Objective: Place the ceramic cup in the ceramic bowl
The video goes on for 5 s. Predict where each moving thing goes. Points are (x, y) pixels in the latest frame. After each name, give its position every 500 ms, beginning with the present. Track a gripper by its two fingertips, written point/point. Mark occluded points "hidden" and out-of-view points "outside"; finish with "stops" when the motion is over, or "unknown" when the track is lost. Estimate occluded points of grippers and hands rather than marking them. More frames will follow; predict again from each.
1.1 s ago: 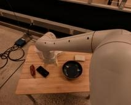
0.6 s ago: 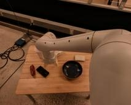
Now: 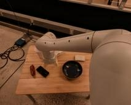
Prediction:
robot's right gripper: (45, 69)/(58, 68) (45, 69)/(58, 68) (45, 69)/(58, 68) (44, 68)/(56, 67) (40, 65)/(52, 62) (40, 59)/(51, 57) (37, 53)/(47, 52) (37, 52)/(47, 50) (37, 52)/(47, 50) (39, 53)/(48, 50) (43, 52)/(46, 52)

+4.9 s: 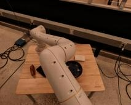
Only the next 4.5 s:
white ceramic cup: (41, 52) (44, 53) (47, 53) (52, 54) (59, 56) (64, 59) (67, 63) (68, 67) stops
robot's right gripper: (42, 53)/(46, 51) (44, 52)/(45, 52) (48, 52)/(49, 52) (56, 53)/(56, 53) (64, 55)/(64, 55) (69, 59)/(70, 59) (72, 63)/(73, 63) (71, 67)/(73, 67) (67, 67)/(77, 68) (66, 65)/(79, 66)

